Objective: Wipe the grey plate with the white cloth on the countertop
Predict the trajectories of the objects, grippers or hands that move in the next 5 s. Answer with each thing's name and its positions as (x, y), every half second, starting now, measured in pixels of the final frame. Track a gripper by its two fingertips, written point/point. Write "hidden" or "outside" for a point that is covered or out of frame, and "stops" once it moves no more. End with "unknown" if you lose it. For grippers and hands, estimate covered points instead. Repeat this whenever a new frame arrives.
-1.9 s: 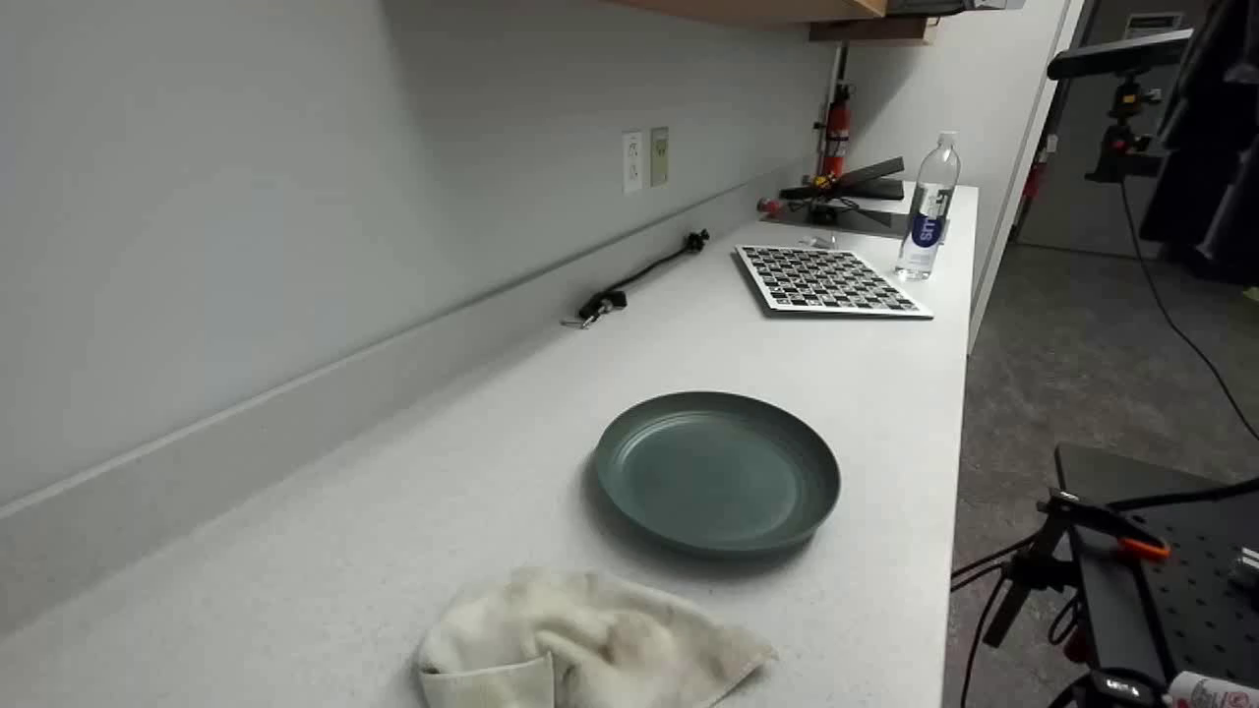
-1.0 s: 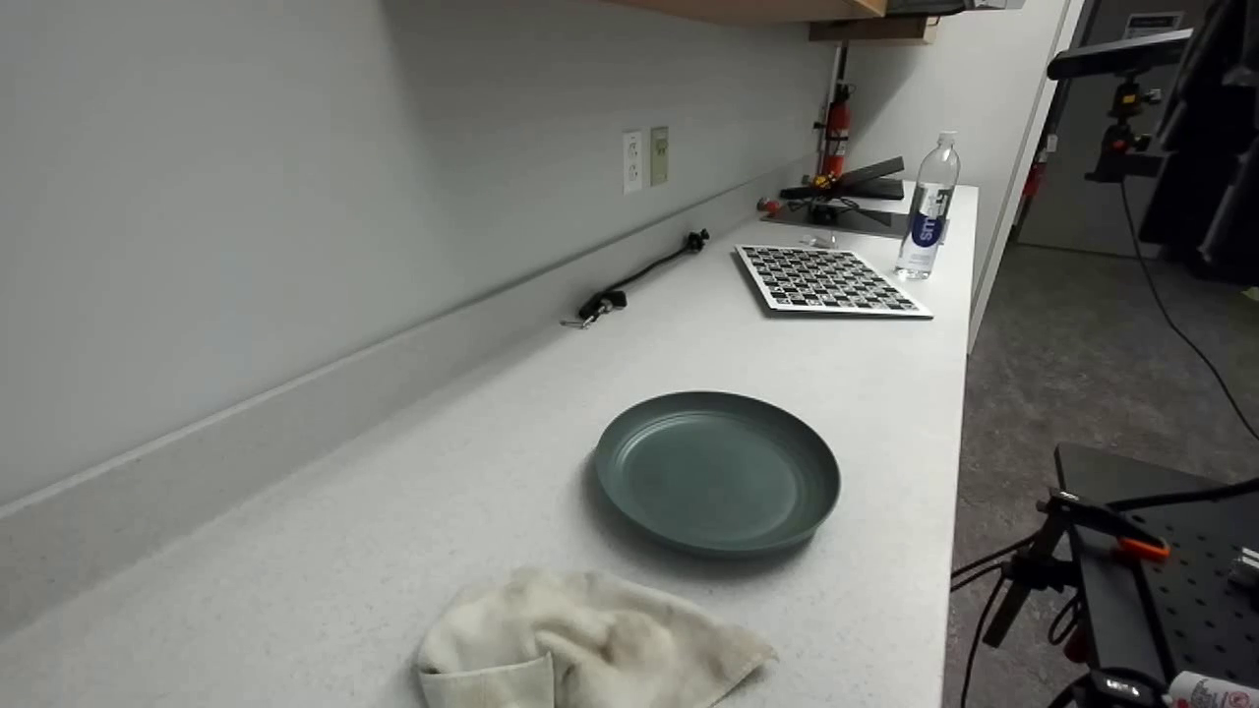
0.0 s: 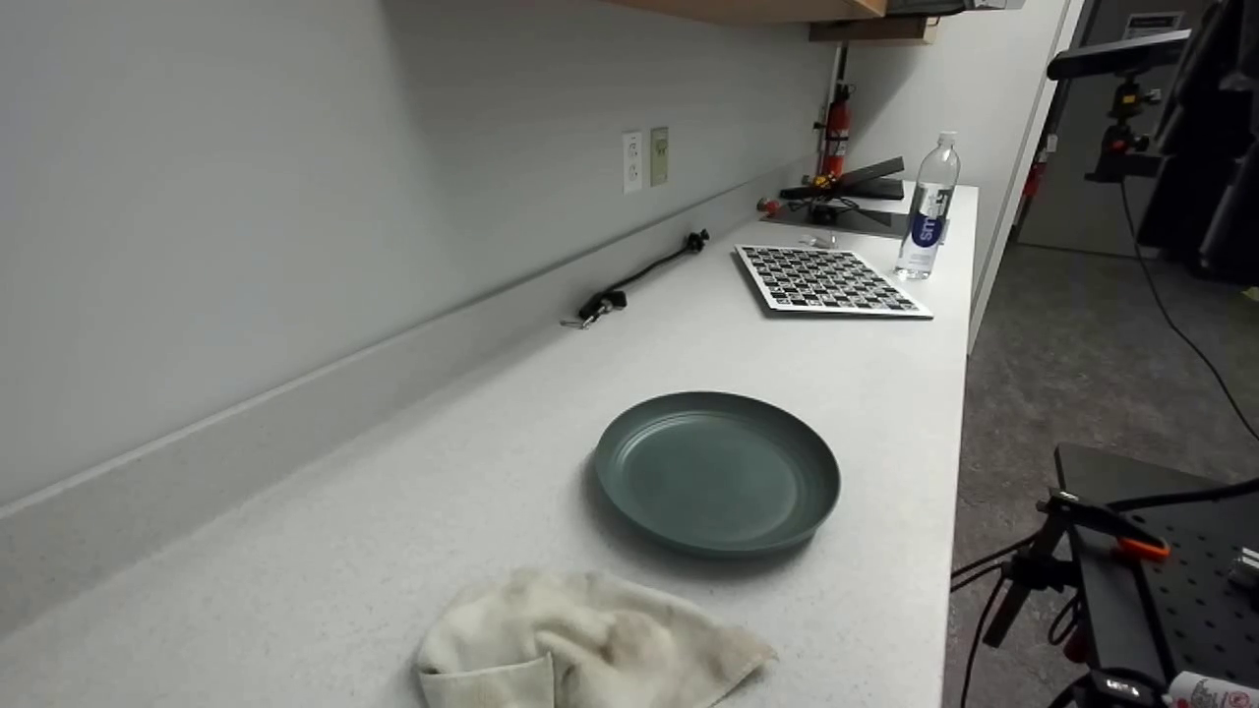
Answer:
white cloth: (580, 649) (580, 649) (580, 649) (580, 649) (580, 649) (580, 649) (580, 649) (580, 649) (580, 649) (577, 653) (544, 631)
gripper: (1161, 243)/(1233, 268) (1064, 280)/(1112, 333) (900, 338)/(933, 434) (766, 390)/(782, 512) (752, 381)/(761, 496) (654, 394)/(640, 487) (588, 479)/(563, 578) (568, 549)/(552, 664) (549, 564)/(528, 675) (545, 604)/(526, 705) (506, 593)/(498, 622)

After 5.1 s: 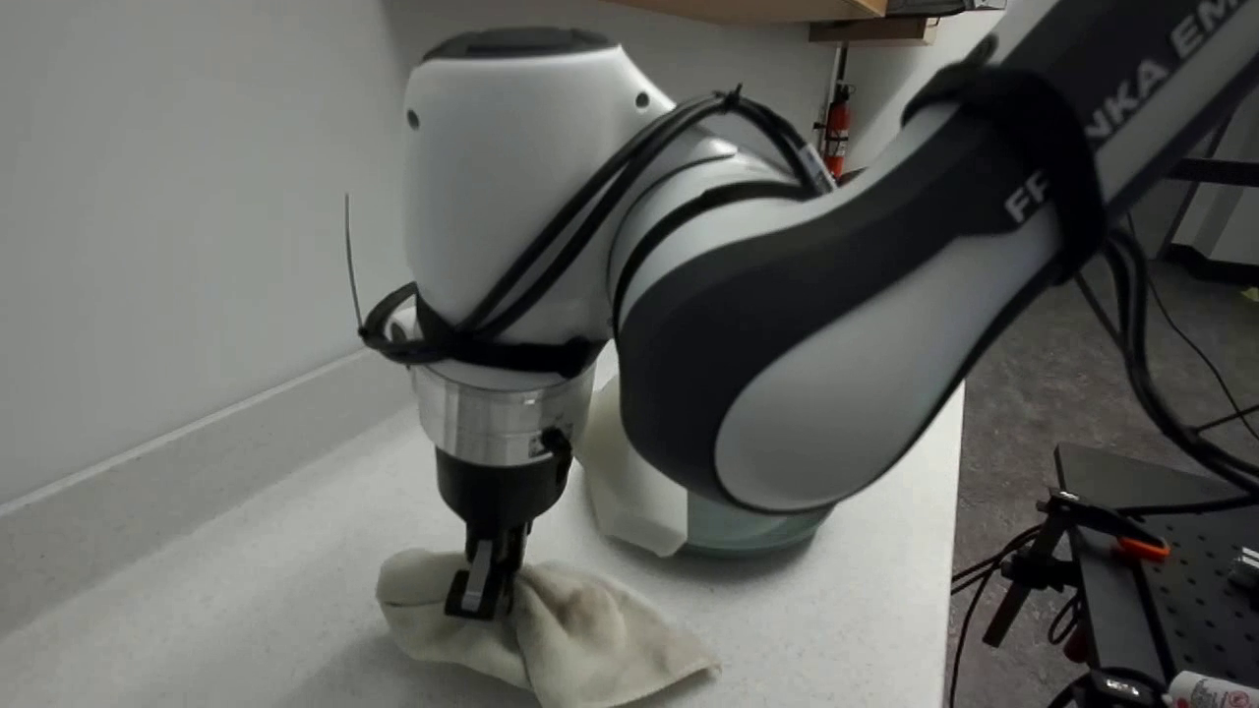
white cloth: (539, 627) (532, 419) (592, 390) (656, 373) (696, 377) (714, 398) (733, 419) (741, 434) (743, 435) (742, 433) (730, 458)
grey-green plate: (716, 472) (716, 472) (716, 472) (716, 472) (716, 472) (716, 472) (716, 472) (716, 472) (716, 472) (714, 470) (704, 497)
gripper: (501, 583)/(495, 604) (500, 396)/(496, 403) (585, 291)/(582, 297) (650, 325)/(647, 329) (663, 356)/(660, 361) (687, 378)/(685, 383) (705, 389)/(702, 393) (709, 412)/(705, 416) (711, 412)/(708, 416) (719, 410)/(716, 414) (705, 436)/(701, 440)

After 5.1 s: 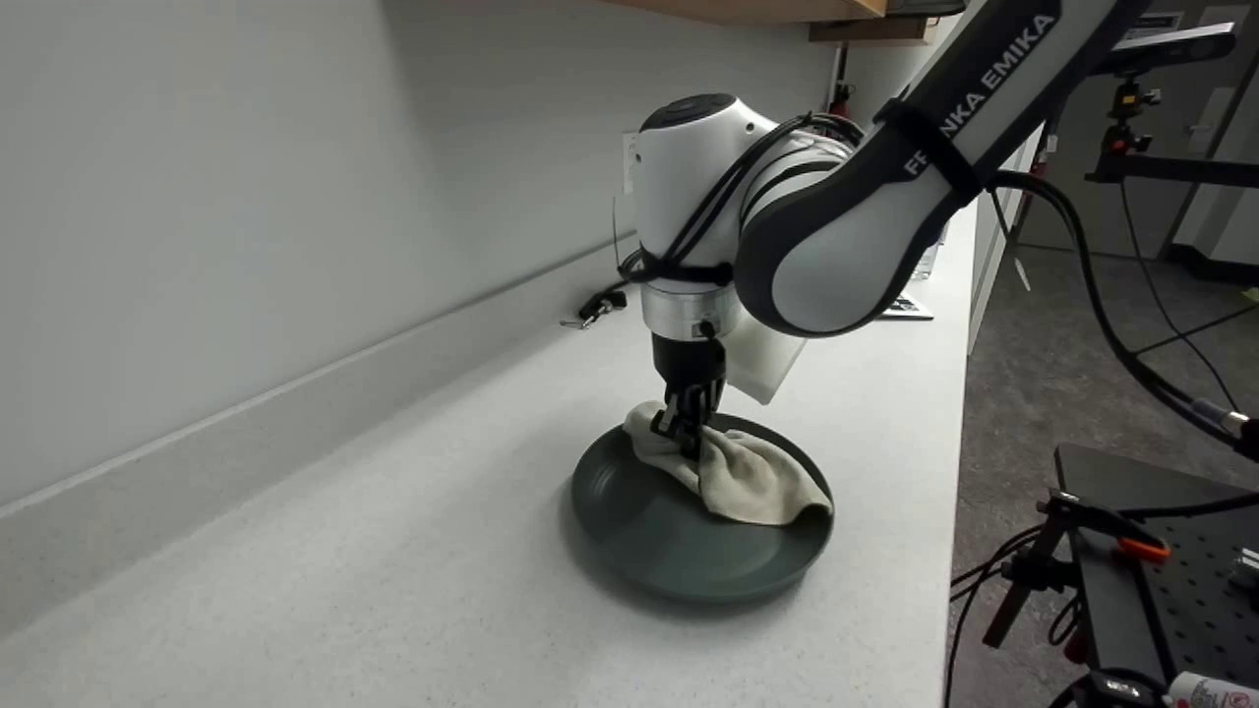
white cloth: (726, 466) (709, 492) (700, 513) (690, 514) (692, 495) (696, 472) (700, 448) (693, 497) (676, 532) (688, 457) (682, 441)
grey-green plate: (700, 505) (691, 539) (685, 563) (681, 565) (679, 550) (678, 532) (677, 513) (677, 513) (677, 513) (676, 512) (673, 498)
gripper: (696, 449)/(692, 453) (674, 473)/(672, 479) (661, 498)/(659, 504) (651, 478)/(649, 485) (643, 552)/(642, 560) (655, 503)/(655, 510) (674, 423)/(673, 429) (658, 473)/(657, 480) (633, 521)/(632, 528) (655, 430)/(653, 436) (656, 402)/(654, 408)

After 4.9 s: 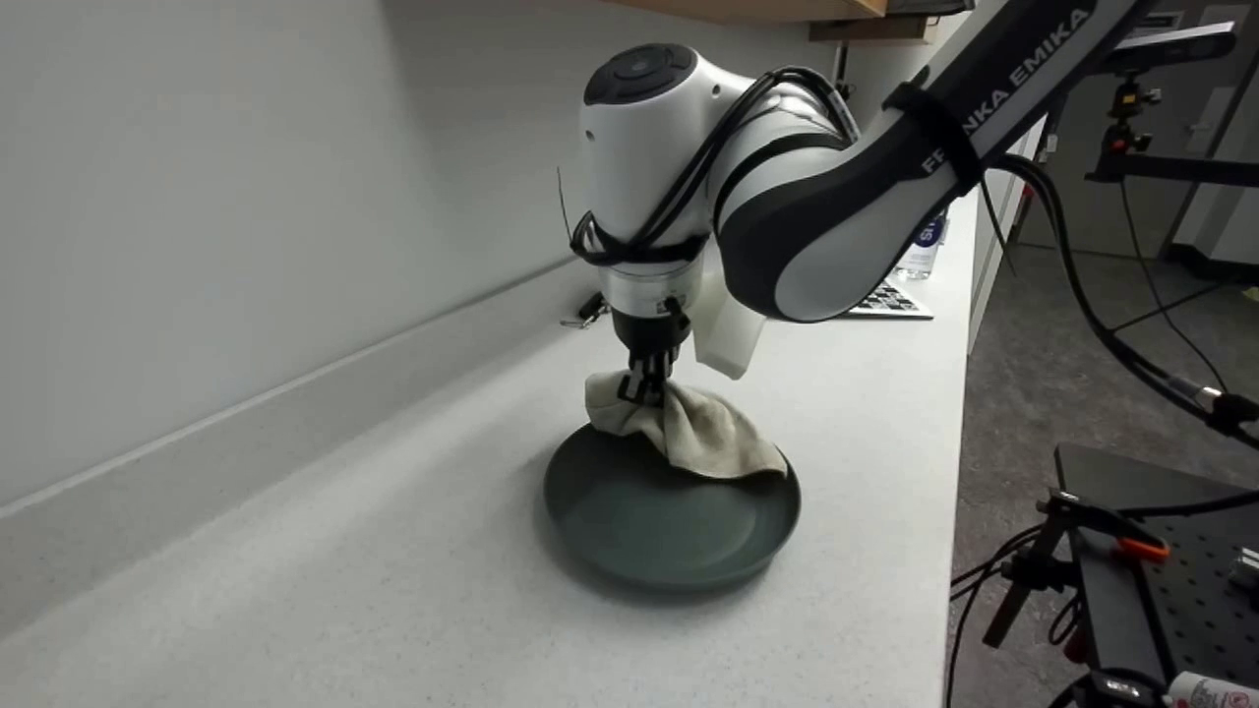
white cloth: (683, 425) (678, 483) (659, 525) (671, 479) (683, 433) (675, 470) (655, 512) (610, 527) (572, 548) (583, 601) (594, 655)
gripper: (658, 395)/(655, 401) (646, 463)/(644, 470) (618, 510)/(616, 517) (643, 450)/(641, 456) (660, 397)/(657, 403) (646, 449)/(644, 455) (621, 506)/(619, 512) (577, 518)/(574, 526) (531, 523)/(528, 533) (552, 567)/(544, 599) (563, 520)/(541, 610)

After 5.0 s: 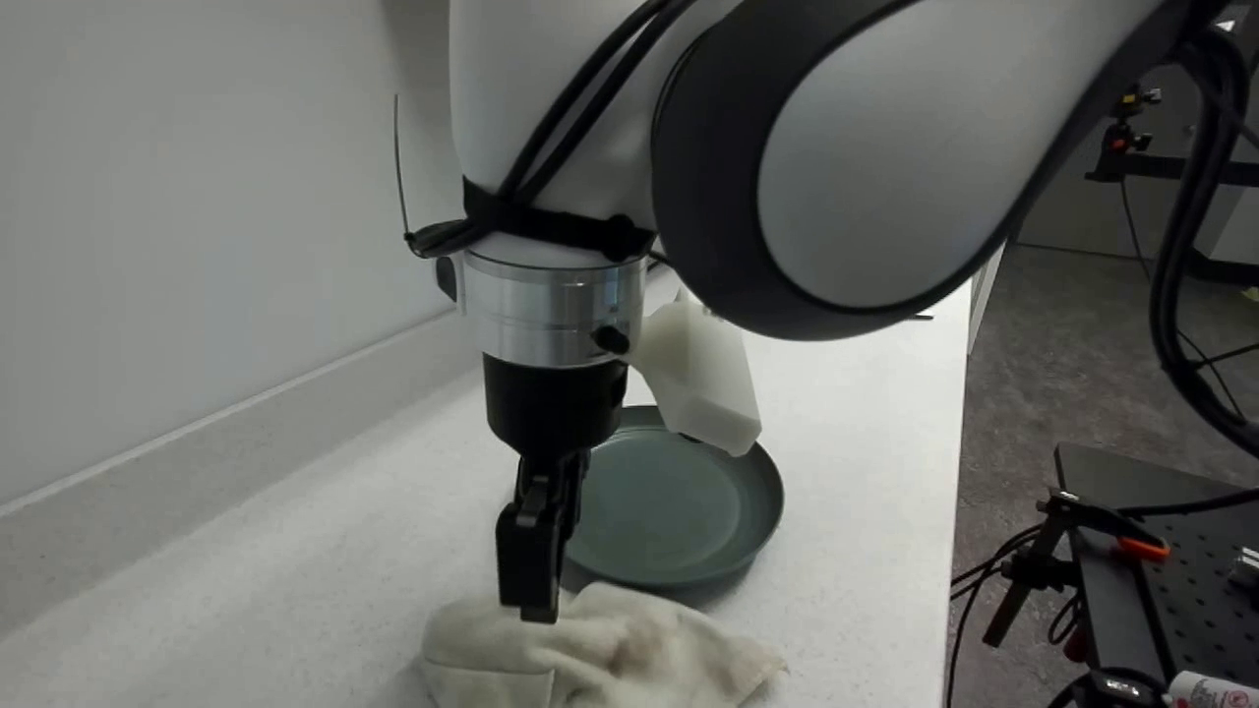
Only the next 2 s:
gripper: (563, 520)/(541, 610) (609, 434)/(588, 518) (672, 366)/(661, 439) (738, 335)/(737, 406) (746, 338)/(747, 410)

